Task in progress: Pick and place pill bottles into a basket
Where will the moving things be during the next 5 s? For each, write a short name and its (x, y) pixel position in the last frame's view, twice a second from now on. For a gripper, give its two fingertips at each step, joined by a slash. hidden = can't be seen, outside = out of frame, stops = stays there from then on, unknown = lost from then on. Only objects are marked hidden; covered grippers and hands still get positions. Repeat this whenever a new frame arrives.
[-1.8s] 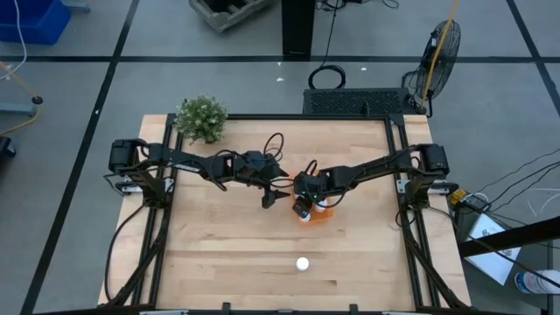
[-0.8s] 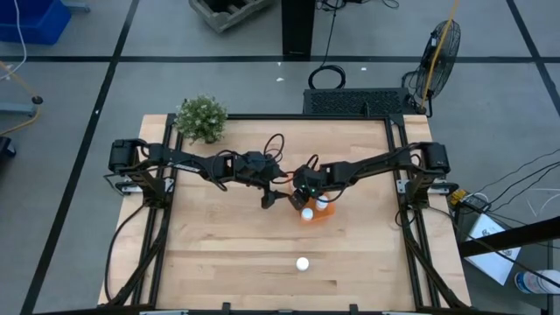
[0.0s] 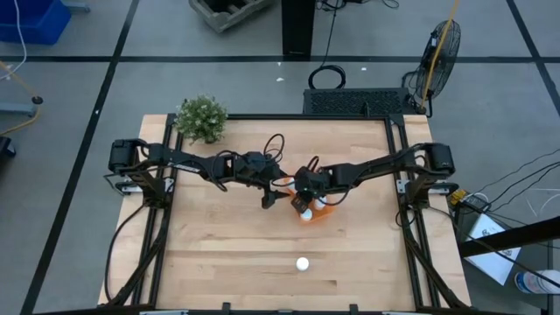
white pill bottle: (294, 185) (292, 189) (290, 193) (288, 184) (284, 176) (282, 177) (283, 178) hidden hidden hidden hidden
robot's left gripper: (288, 176)/(289, 194) (289, 183)/(289, 201) (290, 189)/(290, 200) (289, 186)/(288, 194) (281, 167)/(280, 176) (282, 172)/(281, 182) (282, 173)/(282, 182) (277, 164)/(279, 184) (269, 160)/(274, 179) stops
robot's right gripper: (297, 195)/(301, 190) (299, 198)/(302, 191) (293, 200)/(296, 192) (292, 208)/(296, 193) (283, 199)/(287, 186) (289, 186)/(289, 174) (289, 184)/(289, 175) (290, 185)/(291, 178) (305, 181)/(308, 174) (313, 184)/(316, 177) (312, 189)/(315, 182)

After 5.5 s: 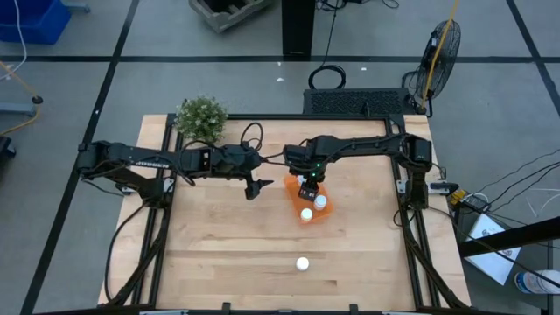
white pill bottle: (302, 264) (302, 264) (302, 264) (302, 264) (302, 264) (302, 264) (302, 264) (302, 264) (300, 255) (298, 240) (297, 211)
robot's left gripper: (268, 160)/(273, 180) (267, 160)/(272, 180) (267, 160)/(272, 179) (267, 160)/(273, 179) (267, 161)/(272, 180) (267, 161)/(272, 180) (266, 161)/(272, 180) (267, 161)/(273, 180) (269, 165)/(275, 184) (274, 165)/(278, 185) (248, 174)/(249, 194)
robot's right gripper: (310, 191)/(313, 183) (314, 192)/(317, 183) (310, 211)/(312, 200) (307, 259)/(303, 247) (303, 270)/(298, 258) (305, 271)/(300, 259) (306, 270)/(301, 258) (301, 273)/(296, 262) (301, 270)/(297, 261) (295, 255)/(291, 246) (295, 213)/(294, 204)

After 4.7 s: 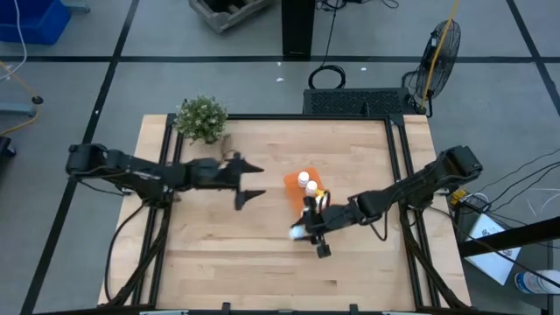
white pill bottle: (297, 233) (298, 201) (298, 197) (299, 193) (300, 191) (301, 191) (298, 189) stops
robot's left gripper: (265, 170)/(267, 190) (239, 179)/(239, 199) (225, 172)/(226, 192) (218, 173)/(217, 193) (222, 176)/(221, 196) (222, 175)/(222, 195) (222, 175)/(222, 195) (222, 175)/(222, 195) stops
robot's right gripper: (294, 239)/(291, 230) (294, 200)/(294, 191) (295, 189)/(296, 181) (293, 192)/(294, 184) (296, 193)/(298, 186) (296, 194)/(299, 184) (294, 194)/(297, 183) (304, 187)/(306, 177) (335, 182)/(336, 172) (351, 183)/(352, 173) (352, 184)/(353, 174)

